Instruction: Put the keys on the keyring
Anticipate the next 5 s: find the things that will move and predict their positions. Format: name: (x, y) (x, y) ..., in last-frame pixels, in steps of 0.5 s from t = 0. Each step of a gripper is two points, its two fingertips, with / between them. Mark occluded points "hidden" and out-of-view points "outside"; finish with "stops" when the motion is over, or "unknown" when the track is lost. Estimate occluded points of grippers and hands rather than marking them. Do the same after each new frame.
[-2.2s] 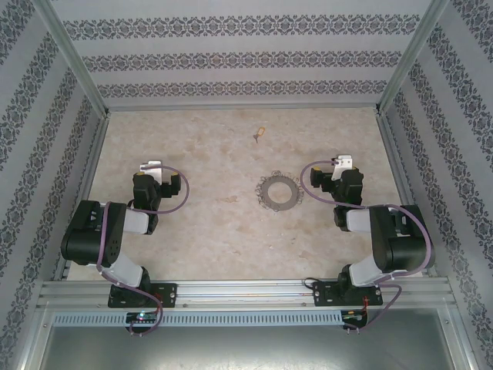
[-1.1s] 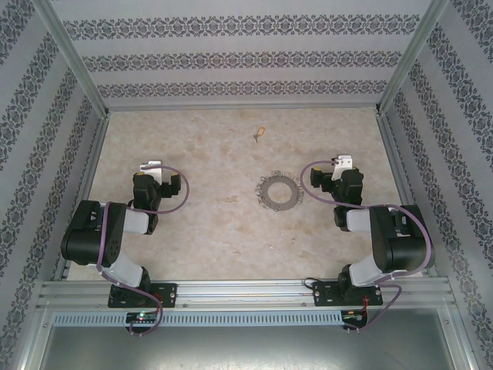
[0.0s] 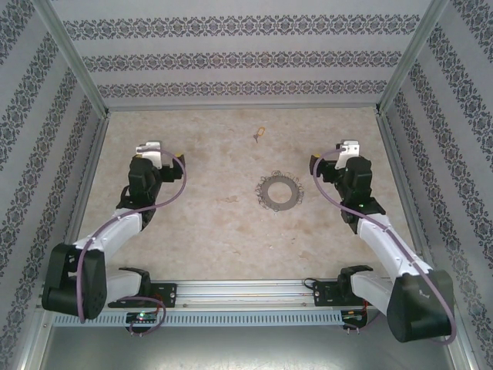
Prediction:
metal disc with keyrings: (280, 192) (280, 192) (280, 192) (280, 192) (280, 192) (279, 192) (279, 192) (279, 192) (279, 191) (278, 192) (264, 198)
robot's left gripper: (149, 155)/(178, 155) (216, 168)/(239, 175) (249, 179)/(263, 187) (256, 179)/(264, 185) (257, 181)/(263, 186) (259, 183)/(262, 186) (259, 182)/(263, 185) (260, 181)/(263, 183) (260, 182)/(262, 184) (260, 186)/(260, 186) (258, 177)/(259, 178)
robot's right gripper: (317, 155)/(345, 156) (297, 178)/(321, 177) (297, 181)/(319, 182) (296, 182)/(318, 183) (297, 180)/(319, 181) (299, 179)/(321, 179) (299, 178)/(321, 179) (300, 178)/(322, 179) stops

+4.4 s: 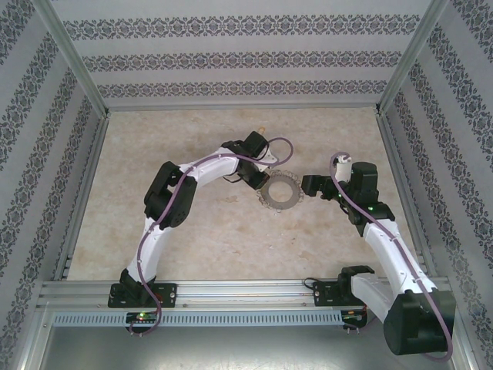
metal disc with keyrings: (280, 191) (266, 197) (253, 203) (242, 211) (243, 214) (241, 217) (240, 218) (239, 218) (243, 220) (245, 217) (244, 223)
robot's left gripper: (261, 184)/(261, 185) (259, 178)/(260, 178) (255, 181)/(255, 181) (243, 195)/(244, 196) (240, 200)/(240, 201) (241, 201)/(241, 201) (241, 201)/(241, 202) (241, 200)/(241, 201) (240, 199)/(240, 204) (240, 199)/(240, 203) (234, 193)/(235, 207)
robot's right gripper: (304, 178)/(327, 178) (304, 177)/(326, 177) (285, 187)/(294, 176) (257, 220)/(258, 209) (251, 216)/(251, 208) (246, 209)/(246, 202) (244, 204)/(245, 195) (243, 201)/(243, 200) (247, 205)/(247, 204) stops

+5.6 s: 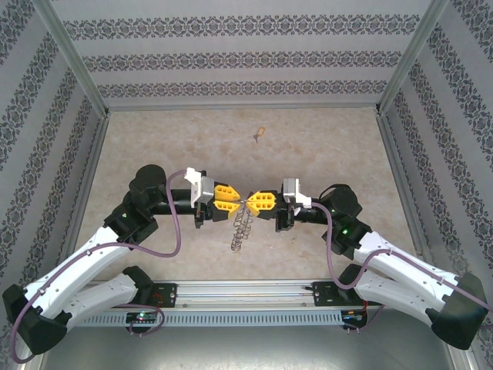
metal disc with keyrings: (243, 221) (246, 216) (246, 217) (245, 214) (246, 214) (246, 214) (246, 215) (246, 216) (240, 207) (230, 204) (221, 206)
robot's left gripper: (240, 198)/(240, 207) (239, 197)/(239, 208) (241, 201)/(241, 210) (243, 199)/(243, 207) (242, 197)/(243, 205) (243, 197)/(244, 205) (245, 199)/(245, 202) (244, 200)/(244, 201) (238, 193)/(238, 194) (224, 190)/(224, 191) (217, 192)/(217, 193)
robot's right gripper: (247, 203)/(247, 203) (248, 202)/(248, 201) (248, 201)/(248, 201) (248, 200)/(248, 199) (251, 200)/(251, 199) (249, 200)/(249, 199) (248, 200)/(248, 200) (260, 200)/(265, 183) (268, 129)/(287, 121) (255, 121)/(273, 115) (253, 135)/(268, 127)

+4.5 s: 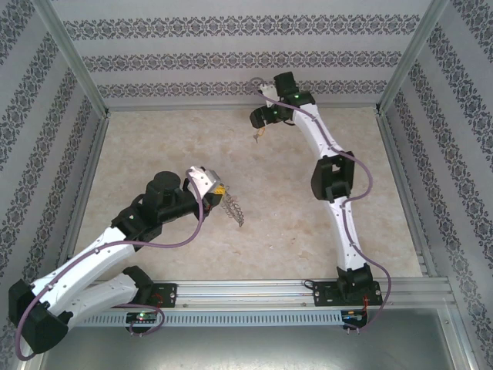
metal disc with keyrings: (230, 204) (221, 206) (212, 207) (208, 206) (206, 205) (202, 206) (202, 212) (205, 208) stops
key with yellow tag: (259, 134) hidden hidden hidden hidden hidden (265, 170) stops
robot's left gripper: (224, 190)/(224, 191) (217, 192)/(217, 193) (206, 194)/(206, 194) (199, 194)/(200, 195) stops
robot's right gripper: (255, 121)/(273, 114) (254, 134)/(268, 127) (251, 143)/(265, 136) (259, 139)/(261, 138) (261, 142)/(261, 142) (266, 170)/(266, 170) (260, 167)/(270, 163) (260, 168)/(269, 164) (258, 167)/(264, 164) (261, 166)/(264, 165) (262, 167)/(263, 167)

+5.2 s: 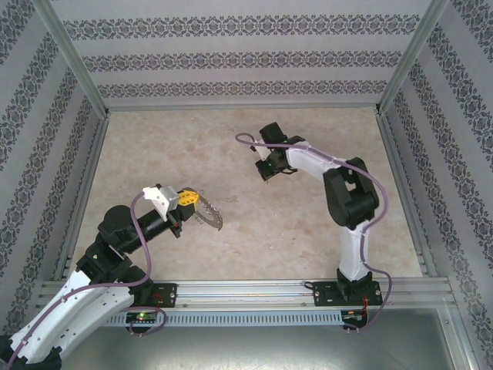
metal disc with keyrings: (203, 209) (213, 213) (224, 219) (224, 224) (226, 225) stops
key with yellow tag: (267, 177) (256, 187) (248, 208) (243, 217) (238, 214) (234, 214) (233, 213) stops
robot's left gripper: (199, 195)/(199, 196) (207, 196)/(207, 197) (219, 205)/(219, 206) (223, 210)/(224, 211) stops
robot's right gripper: (264, 171)/(264, 171) (251, 178)/(252, 177) (251, 208)/(251, 207) (243, 213)/(243, 212) (239, 210)/(239, 210) (235, 211)/(235, 211) (233, 209)/(233, 209) stops

